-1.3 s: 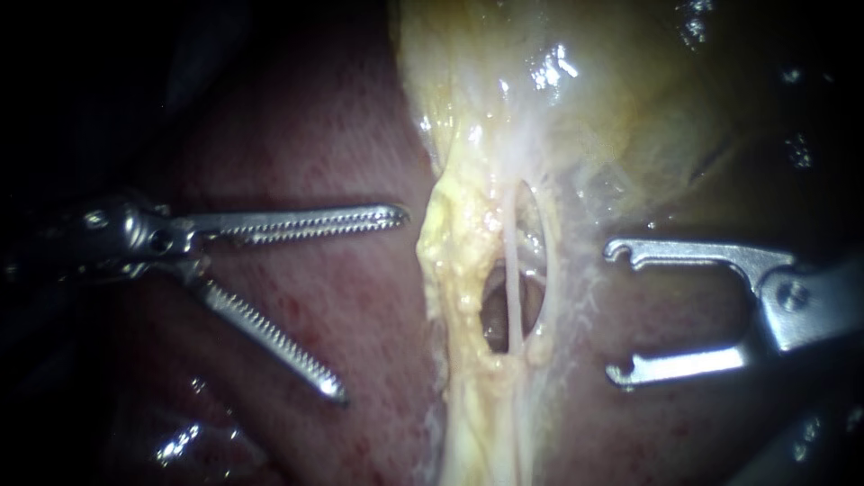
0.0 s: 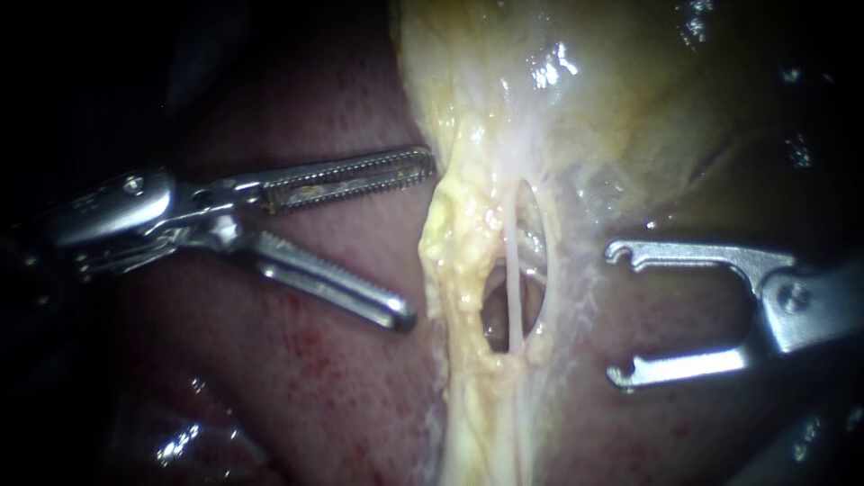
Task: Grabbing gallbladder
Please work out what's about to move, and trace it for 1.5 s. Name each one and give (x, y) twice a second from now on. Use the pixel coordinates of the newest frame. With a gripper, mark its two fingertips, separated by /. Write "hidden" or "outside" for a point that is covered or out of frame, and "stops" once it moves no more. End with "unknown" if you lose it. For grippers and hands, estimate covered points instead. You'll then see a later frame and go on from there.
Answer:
left gripper: (435, 162)/(413, 321) (451, 164)/(456, 283) (460, 168)/(475, 236) (457, 184)/(466, 211)

